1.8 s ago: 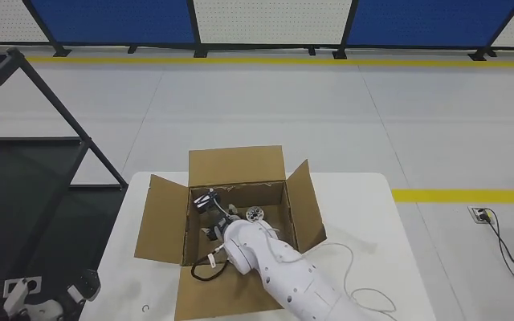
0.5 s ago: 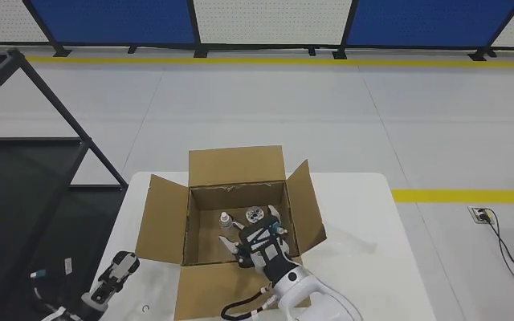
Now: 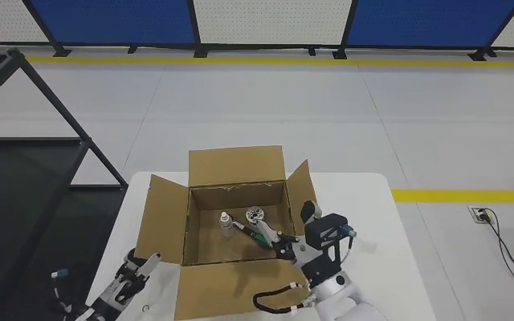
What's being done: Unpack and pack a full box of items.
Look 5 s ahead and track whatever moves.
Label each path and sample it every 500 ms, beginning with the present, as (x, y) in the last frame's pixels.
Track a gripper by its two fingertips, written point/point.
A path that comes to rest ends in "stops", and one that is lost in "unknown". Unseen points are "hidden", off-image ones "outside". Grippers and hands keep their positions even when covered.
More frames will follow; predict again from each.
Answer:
cardboard box: (234, 230) (234, 230) (230, 233) (225, 235) (220, 235) stops
clear tape strip: (337, 238) (337, 238) (333, 239) (327, 239) (323, 239) stops
small white-capped bottle: (226, 224) (226, 225) (223, 229) (219, 231) stops
green-handled wrench: (251, 233) (251, 233) (249, 237) (245, 240) (241, 241) stops
round metal part: (255, 215) (255, 216) (252, 220) (249, 223) (245, 225) (245, 225) (245, 225) (245, 225) hidden hidden hidden
robot's left gripper: (141, 251)/(158, 257) (151, 251)/(152, 251) (151, 260)/(151, 260) (139, 258)/(139, 258) (134, 252)/(136, 253) (92, 260)/(87, 278) (80, 269)/(61, 286) (85, 264)/(64, 278) (109, 249)/(99, 253) (119, 245)/(111, 249) (103, 237)/(93, 240)
robot's right gripper: (256, 223)/(309, 203) (286, 215)/(334, 203) (293, 216)/(338, 207) (285, 227)/(322, 215) (275, 244)/(310, 223) (239, 248)/(274, 220) (207, 238)/(245, 215) (214, 230)/(251, 214) (217, 230)/(253, 217) stops

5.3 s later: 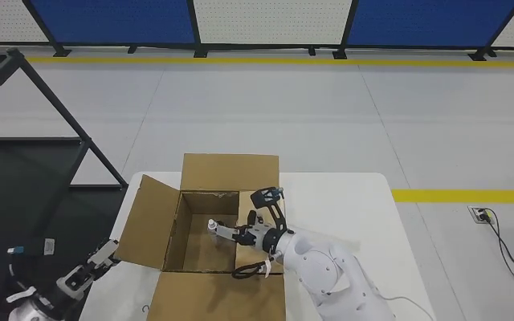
robot's left gripper: (118, 245)/(113, 243) (167, 247)/(162, 250) (192, 245)/(197, 239) (196, 249)/(204, 241) (197, 249)/(207, 240) (198, 242)/(205, 237) (182, 233)/(185, 232) (174, 226)/(177, 221) (158, 196)/(159, 186) (161, 191)/(163, 178) (162, 184)/(170, 171)
robot's right gripper: (216, 230)/(252, 217) (216, 231)/(251, 218) (213, 244)/(245, 224) (218, 251)/(245, 227) (220, 253)/(246, 229) (220, 264)/(240, 234) (226, 273)/(242, 238) (253, 286)/(261, 244) (305, 319)/(312, 286) outside/(315, 299) outside

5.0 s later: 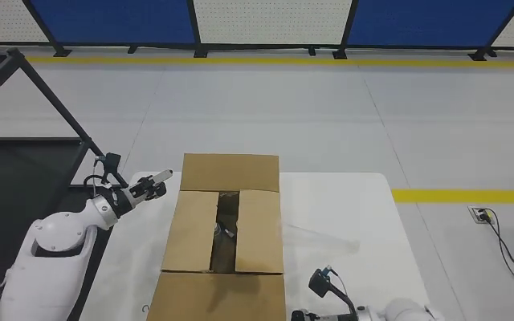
cardboard box: (223, 236) (223, 235) (223, 234) (222, 234) (223, 224) (223, 224) (223, 224) (223, 229) (224, 236) stops
robot's left gripper: (162, 184)/(170, 171) (169, 170)/(182, 160) (179, 172)/(193, 163) (181, 170)/(192, 164) (175, 166)/(183, 163) (173, 172)/(186, 164) (178, 167)/(187, 160) (183, 163)/(190, 166) (189, 181)/(192, 186) (188, 199)/(183, 199) (181, 202)/(173, 192)
robot's right gripper: outside outside outside outside outside/(268, 287) outside/(267, 287) (256, 318)/(271, 282) (252, 287)/(269, 260) (245, 270)/(267, 251) (241, 256)/(265, 243) (239, 256)/(263, 243)

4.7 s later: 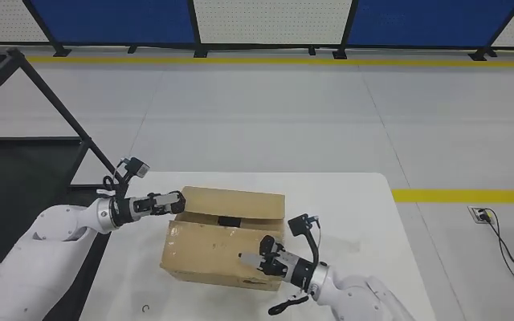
clear tape strip: (323, 241) (323, 241) (323, 241) (323, 241) (323, 241) (323, 241) (323, 241) (324, 240) (325, 238) (328, 234) (334, 226)
robot's left gripper: (184, 200)/(177, 196) (181, 206)/(172, 192) (179, 209)/(166, 186) (183, 216)/(177, 193) (185, 217)/(180, 195) (187, 217)/(183, 196) (189, 217)/(186, 196) stops
robot's right gripper: (240, 256)/(264, 243) (239, 256)/(262, 243) (233, 255)/(260, 242) (228, 256)/(255, 242) (252, 249)/(276, 236) (287, 253)/(306, 245) (298, 246)/(314, 248) (304, 245)/(314, 254) (308, 234)/(309, 243) (334, 224)/(328, 231) (349, 212)/(344, 219)

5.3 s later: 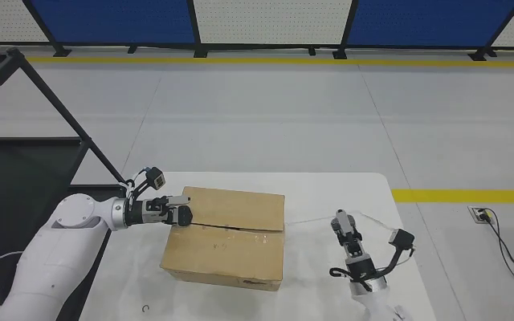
clear tape strip: (337, 221) (317, 209) (288, 211) (259, 212) (243, 215) (236, 219) (229, 222) (221, 224) (223, 226) stops
robot's left gripper: (190, 217)/(188, 197) (191, 217)/(187, 197) (189, 218)/(183, 198) (186, 218)/(179, 197) (185, 218)/(176, 197) (184, 217)/(174, 196) (182, 218)/(171, 196) (179, 217)/(169, 196) (180, 220)/(169, 199) (176, 228)/(168, 208) (178, 226)/(177, 218)
robot's right gripper: (339, 212)/(340, 217) (290, 209)/(312, 209) (237, 210)/(277, 207) (204, 212)/(250, 207) (189, 223)/(235, 214) (178, 225)/(227, 215) (171, 223)/(220, 213) (164, 227)/(214, 215) (167, 229)/(215, 217) (187, 224)/(231, 216) (199, 221)/(241, 214)

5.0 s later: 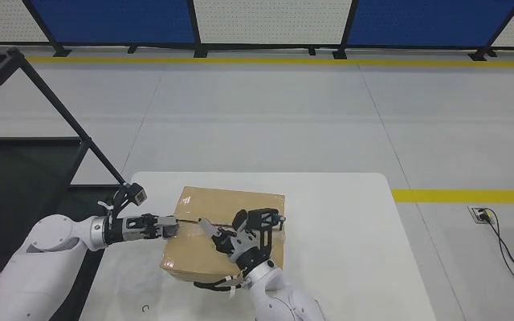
robot's left gripper: (178, 226)/(177, 218) (176, 215)/(176, 215) (173, 210)/(173, 210) (175, 212)/(175, 212) (177, 214)/(177, 214) (178, 216)/(178, 215) (177, 220)/(175, 211) (162, 211)/(151, 187) (177, 218)/(163, 197) (181, 220)/(173, 199) (183, 219)/(172, 197)
robot's right gripper: (199, 221)/(241, 214) (217, 216)/(254, 212) (219, 220)/(254, 217) (212, 218)/(247, 215) (206, 221)/(240, 215) (211, 220)/(243, 216) (209, 219)/(241, 217) (209, 219)/(242, 217) (210, 220)/(242, 218) (208, 223)/(240, 221) (215, 218)/(238, 221)

